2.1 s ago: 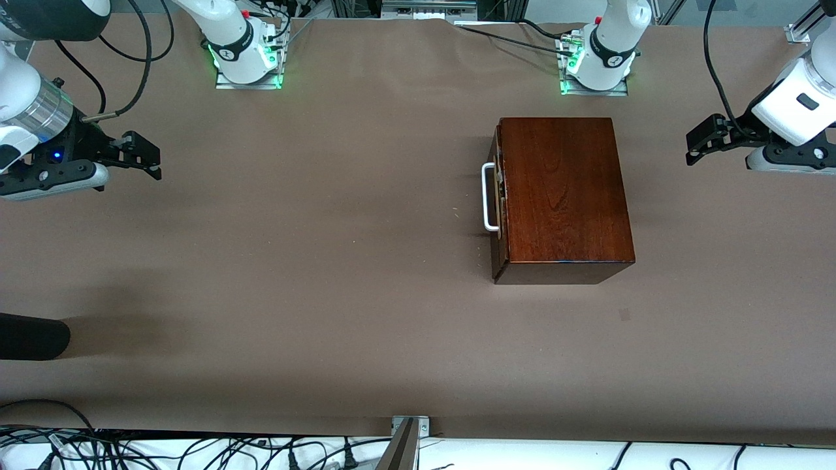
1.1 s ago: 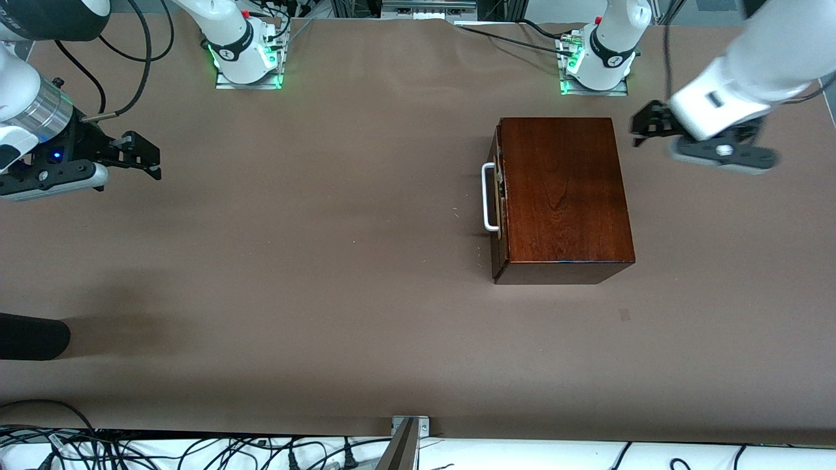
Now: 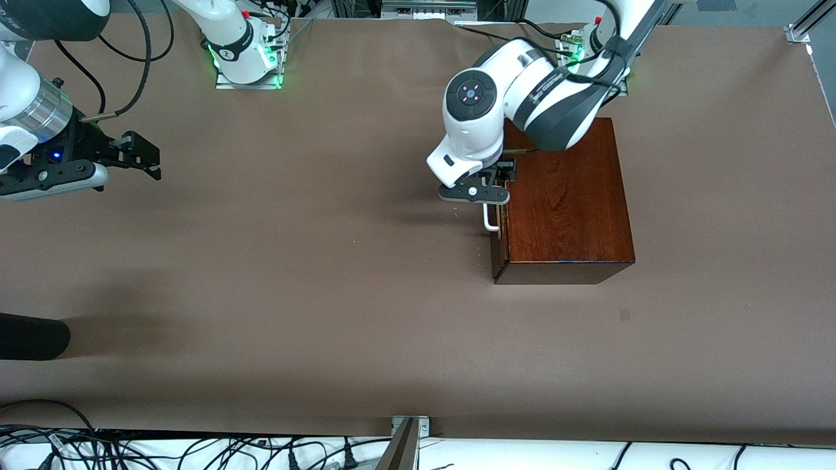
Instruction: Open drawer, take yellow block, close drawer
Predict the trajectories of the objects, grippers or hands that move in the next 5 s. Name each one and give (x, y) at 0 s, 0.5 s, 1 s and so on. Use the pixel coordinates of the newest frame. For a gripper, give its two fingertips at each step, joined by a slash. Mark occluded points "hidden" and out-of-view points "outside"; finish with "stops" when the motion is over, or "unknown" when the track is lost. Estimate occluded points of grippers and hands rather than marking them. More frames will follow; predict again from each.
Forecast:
wooden drawer with white handle: (551, 197) (551, 197) (551, 197) (547, 197) (525, 197) (512, 197) stops
robot's left gripper: (459, 176)/(499, 179) (460, 184)/(498, 186) (455, 190)/(492, 191) (449, 193)/(485, 193) (422, 191)/(458, 194) (408, 190)/(444, 192) (429, 180)/(469, 178) (531, 177)/(580, 181) (646, 169)/(701, 180) (700, 157)/(756, 162) (699, 152)/(753, 156)
robot's right gripper: (104, 187)/(157, 177) (104, 187)/(157, 177) (104, 187)/(157, 177) (104, 187)/(157, 177) (104, 187)/(157, 177) (105, 187)/(157, 177) (105, 187)/(157, 177) (129, 179)/(179, 166) (253, 158)/(292, 129) (372, 160)/(394, 124) (462, 166)/(470, 132)

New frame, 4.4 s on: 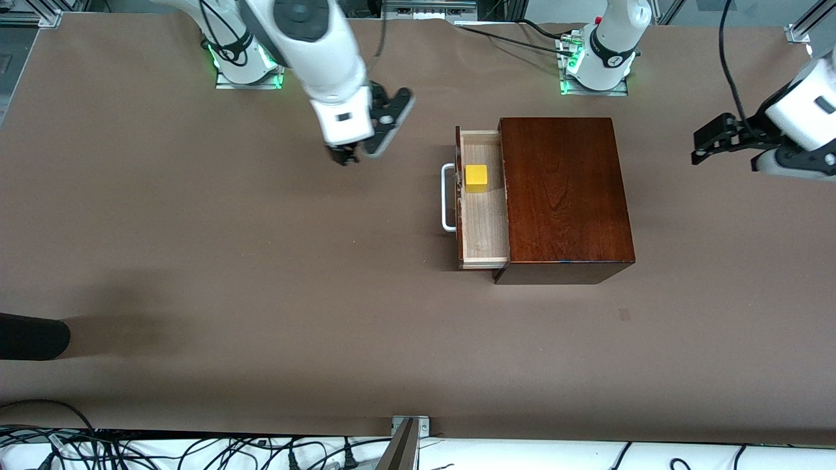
yellow block: (477, 178) (477, 178) (477, 178) (477, 178) (477, 178) (477, 177) (469, 176) (387, 201) (306, 227) (210, 252) (199, 236)
robot's left gripper: (697, 157)/(752, 164) (699, 152)/(753, 156) (696, 151)/(750, 155) (696, 148)/(750, 151) (695, 145)/(749, 149) (697, 145)/(751, 148) (697, 144)/(751, 147) (694, 143)/(749, 147) (657, 119)/(709, 130) (555, 90)/(592, 121) (487, 90)/(516, 128)
robot's right gripper: (357, 160)/(381, 124) (455, 163)/(465, 128) (481, 183)/(481, 150) (477, 190)/(476, 158) (473, 195)/(471, 164) (472, 191)/(471, 173) (471, 183)/(471, 163) (438, 166)/(443, 144) (285, 233)/(307, 212) (195, 255)/(221, 237) (183, 237)/(207, 226)

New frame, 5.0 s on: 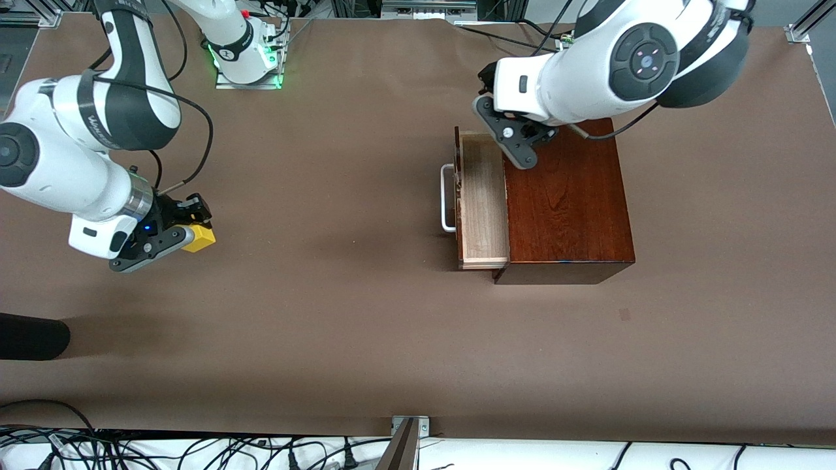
wooden drawer with white handle: (509, 197) (509, 197) (509, 197) (516, 197) (526, 197) (536, 197) (544, 197) (551, 197) stops
yellow block: (199, 236) (213, 235) (216, 229) (221, 227) (228, 226) (234, 225) stops
robot's left gripper: (487, 90)/(517, 128) (455, 124)/(463, 168) (449, 149)/(436, 186) (440, 183)/(428, 217) (452, 187)/(443, 222) (475, 185)/(471, 222) (493, 184)/(491, 222) (502, 188)/(501, 225) (505, 188)/(505, 227) (618, 186)/(637, 233) (690, 176)/(721, 221)
robot's right gripper: (183, 237)/(207, 226) (200, 233)/(222, 227) (205, 227)/(226, 223) (211, 227)/(231, 226) (224, 225)/(243, 224) (228, 223)/(247, 222) (209, 231)/(244, 224) (173, 215)/(214, 204) (154, 183)/(201, 170) (139, 183)/(188, 170) (135, 182)/(185, 170)

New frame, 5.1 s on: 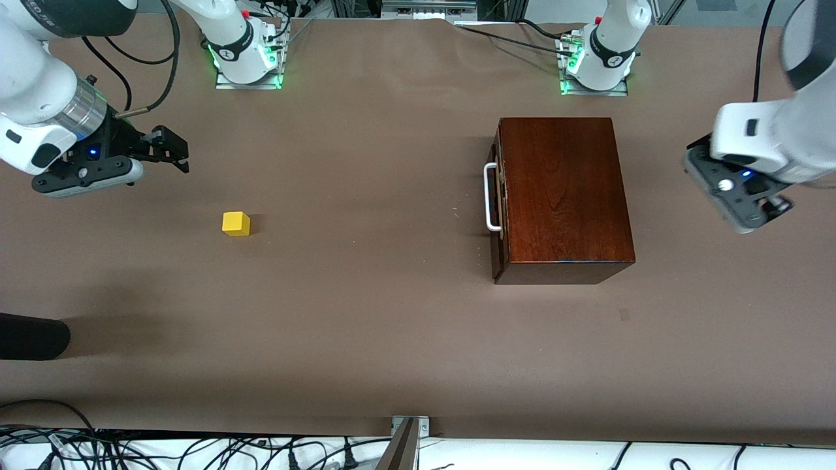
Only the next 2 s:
robot's left gripper: (695, 171)/(729, 215) (709, 158)/(763, 175) (726, 156)/(782, 166) (716, 152)/(770, 151) (703, 151)/(757, 151)
robot's right gripper: (134, 181)/(184, 170) (123, 180)/(175, 169) (117, 186)/(169, 176) stops

